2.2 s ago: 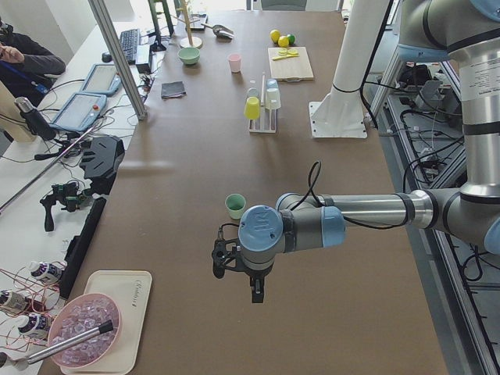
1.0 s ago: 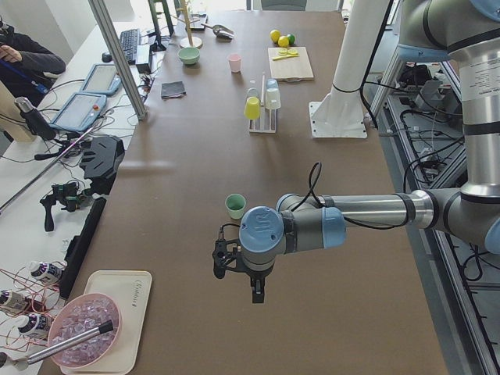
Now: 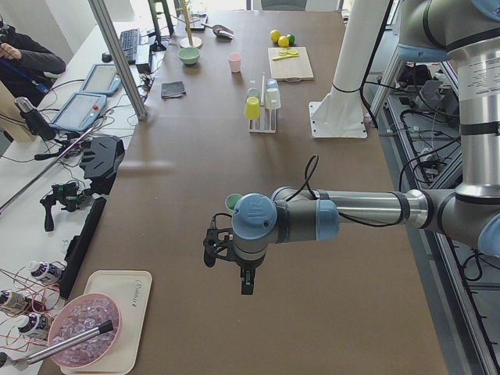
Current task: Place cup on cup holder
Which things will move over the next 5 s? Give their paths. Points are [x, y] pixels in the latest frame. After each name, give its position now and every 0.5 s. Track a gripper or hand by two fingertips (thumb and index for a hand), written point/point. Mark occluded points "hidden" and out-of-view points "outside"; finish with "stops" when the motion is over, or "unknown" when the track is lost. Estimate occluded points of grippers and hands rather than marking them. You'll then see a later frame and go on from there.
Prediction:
hand on the right: [2, 45]/[0, 52] [2, 45]/[0, 52] [2, 46]/[0, 52] [3, 50]/[4, 61] [4, 53]/[6, 67] [4, 54]/[7, 68] [4, 55]/[7, 69] [4, 59]/[8, 72] [4, 67]/[9, 78] [14, 79]/[19, 88] [28, 92]/[32, 101]
robot's left gripper: [246, 286]/[248, 254] [211, 257]/[218, 228] [190, 219]/[207, 202] [192, 186]/[214, 180] [206, 171]/[230, 173] [215, 171]/[238, 174] [219, 179]/[241, 181] [223, 185]/[244, 188] [225, 189]/[246, 193] [226, 194]/[247, 198] [226, 198]/[247, 202]
robot's right gripper: outside outside outside outside [243, 0]/outside [237, 8]/[239, 2] [234, 13]/[236, 7] [231, 23]/[232, 17] [230, 39]/[230, 32] [222, 50]/[221, 41] [219, 55]/[214, 47]

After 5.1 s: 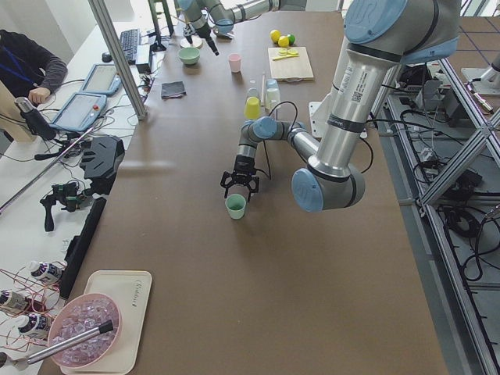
green cup: [236, 206] [236, 206] [236, 206] [236, 206] [235, 207] [235, 208] [235, 208] [231, 201] [222, 182] [213, 163] [212, 146]
robot's left gripper: [226, 199]/[247, 202] [226, 202]/[248, 206] [227, 207]/[248, 211] [226, 210]/[247, 214] [226, 212]/[247, 216] [225, 213]/[246, 217] [224, 213]/[245, 217] [226, 217]/[244, 221] [215, 204]/[232, 208] [203, 171]/[221, 177] [197, 153]/[214, 160]
robot's right gripper: [219, 56]/[214, 47] [222, 57]/[216, 49] [221, 56]/[214, 48] [227, 61]/[219, 53] [227, 62]/[219, 55] [229, 64]/[220, 57] [232, 67]/[223, 60] [235, 68]/[226, 62] stops

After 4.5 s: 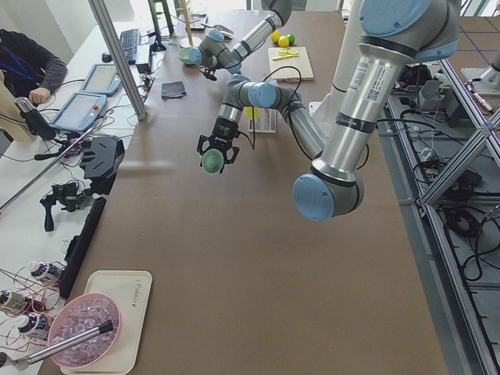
green cup: [212, 161] [212, 144] [211, 127] [218, 116] [232, 111] [246, 105] [258, 98] [270, 91] [273, 92] [274, 95] [276, 97]
robot's left gripper: [202, 168]/[220, 174] [198, 151]/[215, 159] [203, 127]/[219, 135] [197, 115]/[213, 123] [213, 112]/[229, 116] [241, 102]/[257, 104] [262, 85]/[278, 86] [265, 81]/[279, 81] [268, 82]/[282, 82] [270, 86]/[284, 86] [269, 89]/[283, 89]

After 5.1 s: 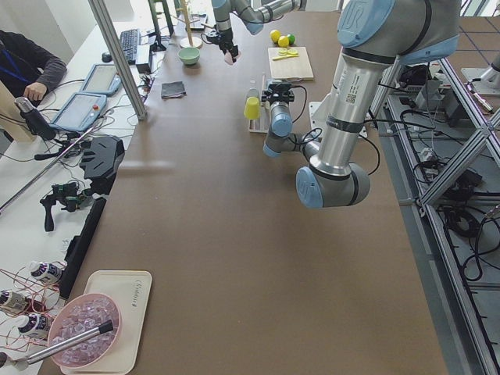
green cup: [276, 98] [276, 98] [275, 99] [275, 99] [275, 101] [274, 102] [275, 105] stops
pink cup: [231, 57] [229, 58] [226, 58] [224, 59] [230, 62] [236, 65] [242, 68] [246, 70] stops
hand on the right: [25, 91]/[29, 99] [17, 79]/[19, 88] [10, 67]/[10, 76] [2, 56]/[0, 64] [2, 56]/[0, 64] [3, 57]/[0, 65] [5, 57]/[0, 65] stops
robot's left gripper: [269, 89]/[283, 89] [269, 89]/[283, 89] [268, 89]/[282, 89] [267, 89]/[281, 90] [267, 88]/[281, 89] [266, 88]/[281, 89] [264, 89]/[282, 90] [264, 88]/[282, 90] [259, 86]/[278, 87] [243, 91]/[261, 91] [223, 112]/[241, 110]
robot's right gripper: [235, 63]/[228, 59] [229, 65]/[221, 62] [227, 63]/[219, 61] [225, 62]/[216, 60] [234, 66]/[224, 65] [239, 67]/[228, 65] [245, 71]/[234, 68] [248, 71]/[237, 67] [249, 72]/[239, 67] [251, 74]/[241, 70] [253, 74]/[243, 69]

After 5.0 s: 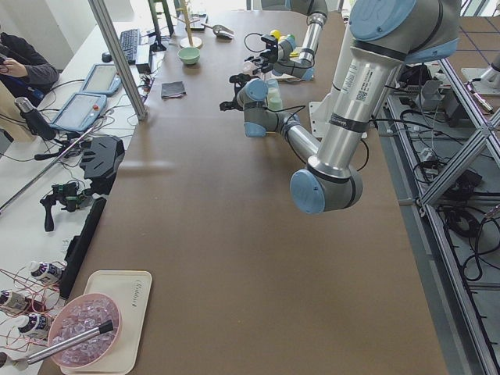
pink cup: [249, 70] [249, 72] [250, 73] [251, 73] [252, 75] [252, 78] [252, 81] [251, 84] stops
hand on the right: [8, 59]/[1, 67] [8, 59]/[1, 67] [8, 60]/[1, 68] [9, 60]/[1, 68] [9, 60]/[1, 68] [8, 59]/[1, 66] [6, 56]/[0, 64] [4, 54]/[0, 61] [3, 52]/[0, 59] stops
robot's left gripper: [225, 110]/[242, 108] [213, 145]/[230, 141] [214, 182]/[229, 173] [221, 220]/[230, 201] [242, 278]/[244, 251] [250, 282]/[249, 253] [246, 277]/[250, 249] [246, 281]/[254, 253] stops
robot's right gripper: [253, 74]/[243, 69] [252, 75]/[243, 70] [251, 75]/[242, 70] [252, 75]/[243, 70] [254, 76]/[245, 71] [257, 77]/[245, 70] [257, 76]/[244, 69] [255, 78]/[241, 71] [249, 70]/[235, 67] [244, 57]/[235, 56] [239, 44]/[238, 40]

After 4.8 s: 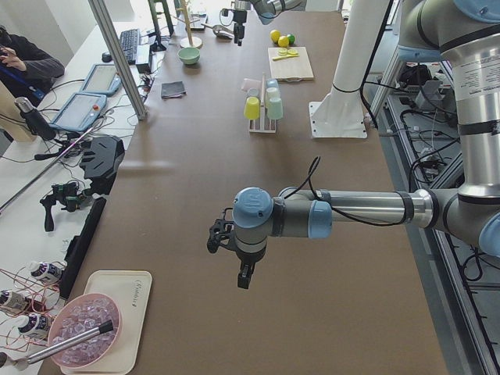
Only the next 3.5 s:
robot's right gripper: [240, 48]/[236, 45] [241, 39]/[242, 33] [246, 32]/[249, 24] [253, 23]/[253, 15] [256, 7]/outside outside stops

